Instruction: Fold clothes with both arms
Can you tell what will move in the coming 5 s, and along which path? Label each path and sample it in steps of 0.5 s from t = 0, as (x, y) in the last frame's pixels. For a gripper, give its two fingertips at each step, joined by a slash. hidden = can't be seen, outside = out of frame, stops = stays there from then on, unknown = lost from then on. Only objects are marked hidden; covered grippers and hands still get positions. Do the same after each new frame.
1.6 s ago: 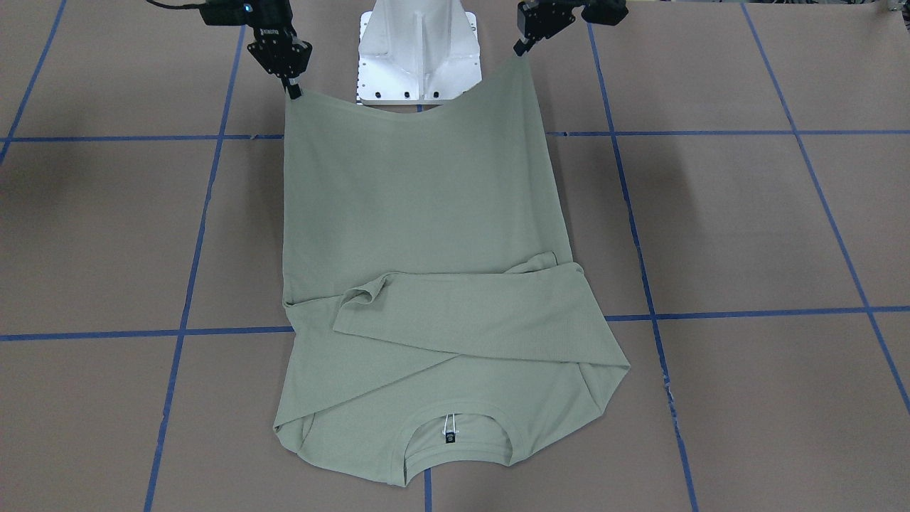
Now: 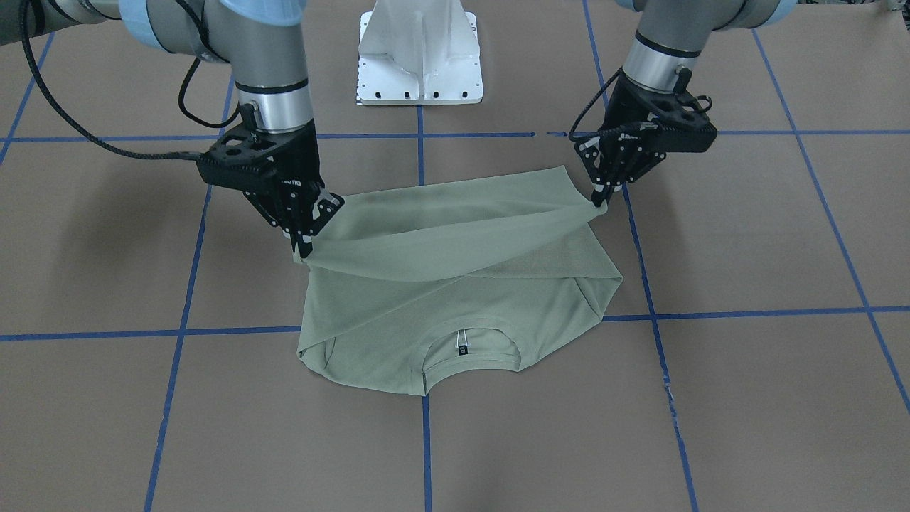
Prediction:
sage green T-shirt: (452, 279) (455, 281) (458, 284) (459, 284) (459, 284) (459, 284) (459, 284) (459, 284) (459, 284) (486, 290) (520, 297)
robot's left gripper: (598, 202)/(597, 202) (623, 272)/(622, 272) (630, 315)/(628, 315) (642, 295)/(608, 296) (625, 212)/(581, 207) (584, 183)/(557, 181) (573, 182)/(552, 182) (569, 185)/(552, 184) (556, 189)/(553, 189) (572, 185)/(571, 185) (658, 245)/(656, 245)
robot's right gripper: (305, 253)/(303, 252) (325, 324)/(323, 323) (319, 354)/(316, 353) (337, 354)/(303, 346) (350, 343)/(294, 335) (351, 342)/(295, 334) (351, 342)/(295, 334) (350, 341)/(294, 333) (349, 340)/(293, 332) (350, 336)/(294, 328) (352, 333)/(296, 325)

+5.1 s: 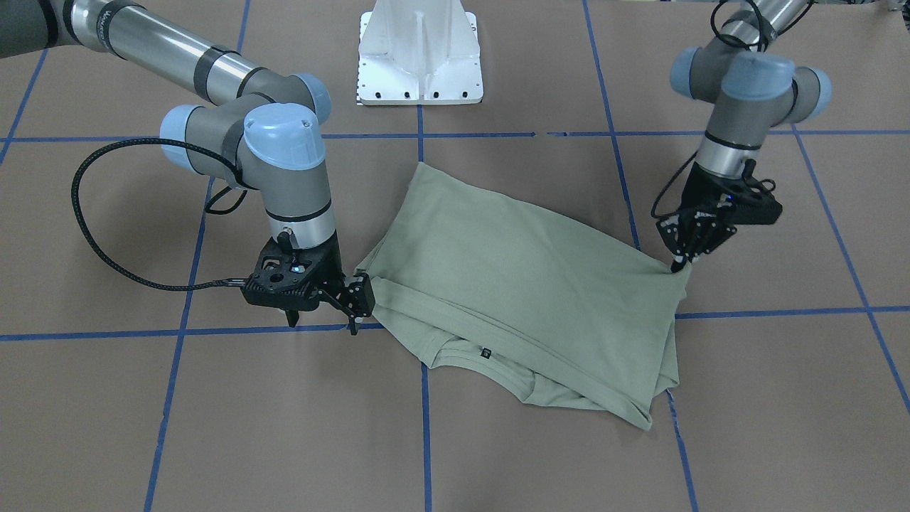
sage green T-shirt: (528, 299) (571, 331) (614, 362) (626, 372) stops
robot's left gripper: (676, 272)/(674, 272) (723, 419)/(721, 419) (796, 419)/(794, 418) (826, 386)/(789, 379) (839, 361)/(777, 345) (841, 353)/(780, 337) stops
robot's right gripper: (353, 332)/(297, 325) (364, 321)/(309, 315) (375, 315)/(319, 310) (405, 318)/(349, 312) (490, 350)/(434, 342) (508, 358)/(462, 354) (503, 353)/(463, 350) (500, 351)/(466, 349) (497, 350)/(469, 348) (494, 349)/(468, 348) (487, 349)/(476, 349)

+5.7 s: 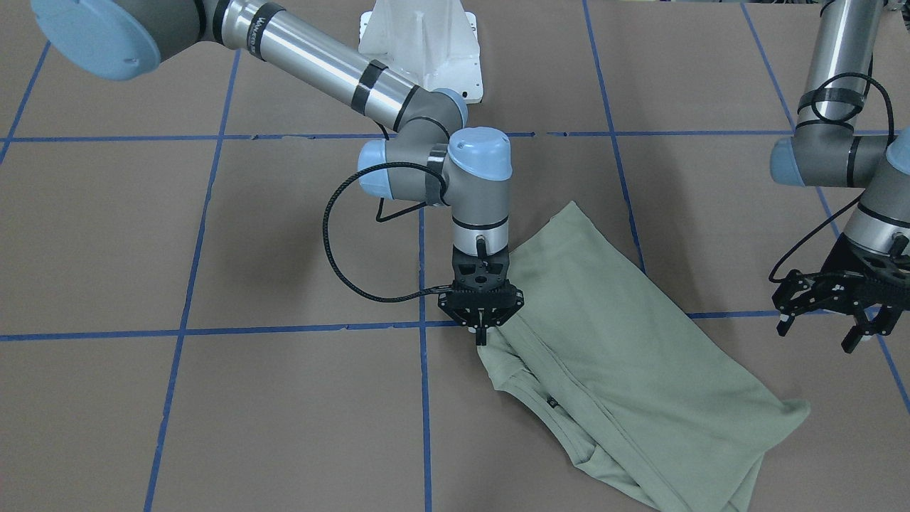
sage green T-shirt: (626, 373) (559, 337) (492, 301) (470, 287) (464, 281) (459, 275) stops
robot's right gripper: (479, 343)/(478, 343) (424, 295)/(423, 295) (380, 209)/(379, 209) (361, 177)/(359, 177) (366, 165)/(363, 165) (390, 170)/(357, 174) (424, 192)/(374, 196) (416, 204)/(377, 209) (410, 211)/(375, 215) (397, 216)/(376, 218) (363, 210)/(358, 211)

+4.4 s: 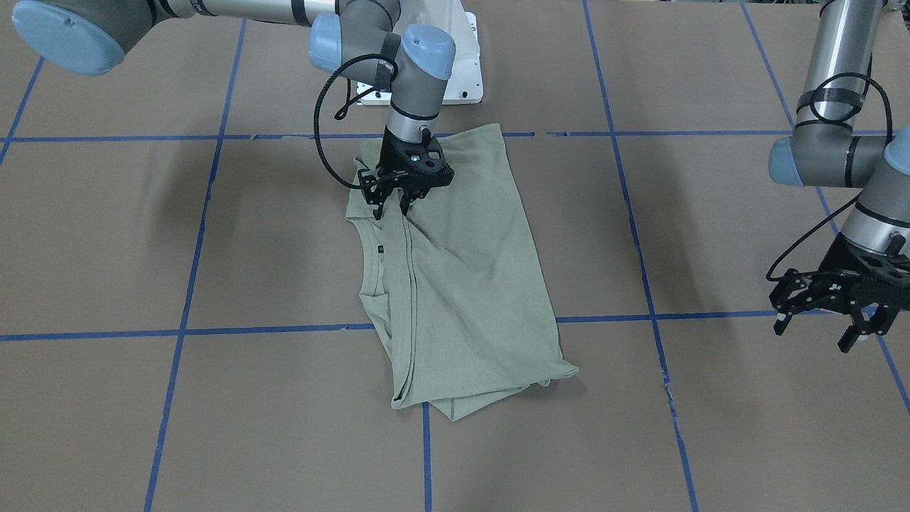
robot's right gripper: (402, 214)/(375, 218) (371, 211)/(366, 212) (344, 206)/(326, 207) (386, 183)/(337, 187) (404, 177)/(359, 177) (389, 180)/(345, 176) (364, 178)/(319, 173) (329, 169)/(284, 164) (374, 182)/(325, 184) (421, 242)/(370, 246) (410, 262)/(366, 266)

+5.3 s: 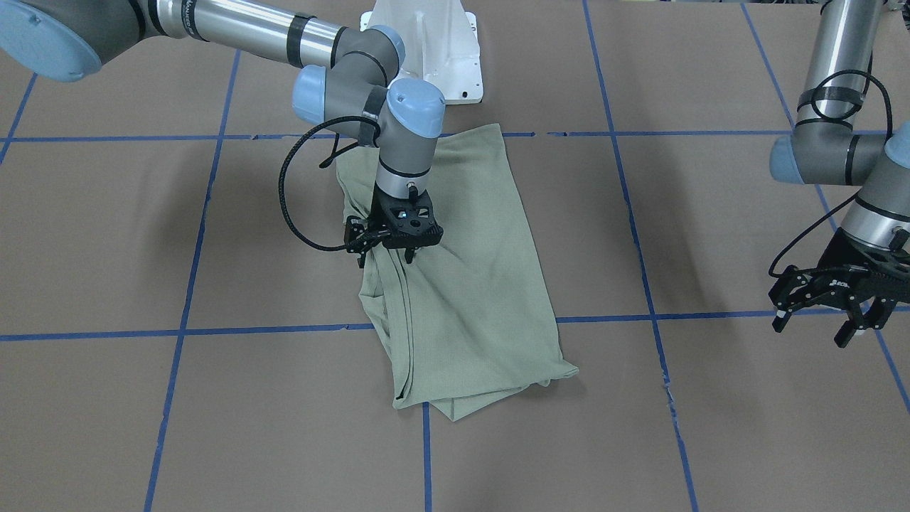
robot's left gripper: (835, 344)/(777, 330) (835, 344)/(777, 330) (836, 342)/(778, 328) (827, 330)/(771, 315) (769, 260)/(722, 243) (646, 182)/(610, 168) (549, 158)/(526, 159) (508, 138)/(485, 142) (505, 127)/(482, 131) stops
robot's right gripper: (405, 261)/(362, 266) (385, 270)/(342, 275) (352, 284)/(309, 288) (334, 284)/(294, 288) (355, 217)/(300, 224) (354, 183)/(310, 189) (362, 170)/(325, 172) (365, 167)/(329, 169) stops

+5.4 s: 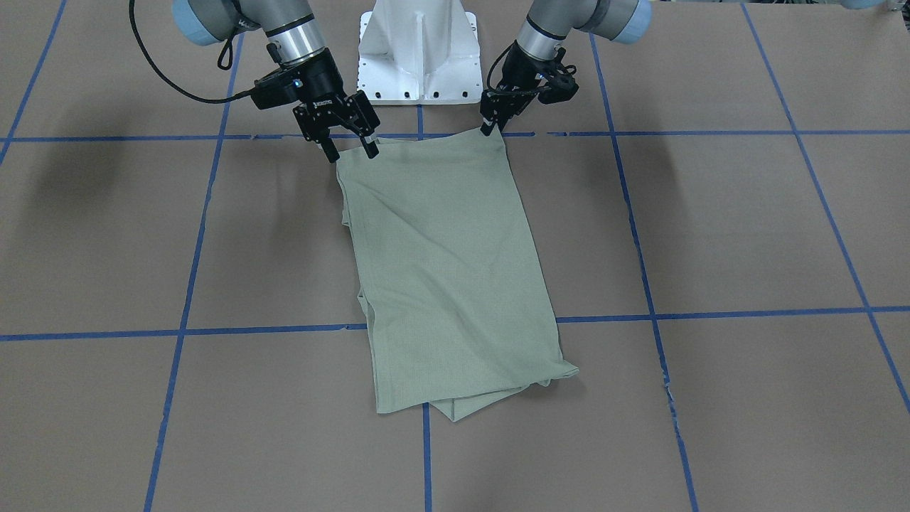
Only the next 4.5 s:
sage green T-shirt: (451, 273) (451, 273) (451, 273) (451, 273) (451, 273) (451, 272) (450, 268) (443, 214) (440, 202) (438, 198)
robot's left gripper: (496, 132)/(484, 134) (487, 131)/(485, 132) (485, 130)/(484, 131) (485, 130)/(484, 130) (485, 130)/(484, 130) (484, 129)/(483, 129) (479, 116)/(477, 116) (476, 52)/(474, 52) (486, 28)/(485, 28) (502, 120)/(500, 120)
robot's right gripper: (373, 159)/(337, 163) (378, 158)/(347, 156) (381, 161)/(353, 155) (382, 160)/(354, 154) (388, 159)/(363, 154) (384, 163)/(371, 160) (378, 156)/(377, 156) (366, 98)/(364, 98) (365, 68)/(363, 67) (389, 148)/(387, 148)

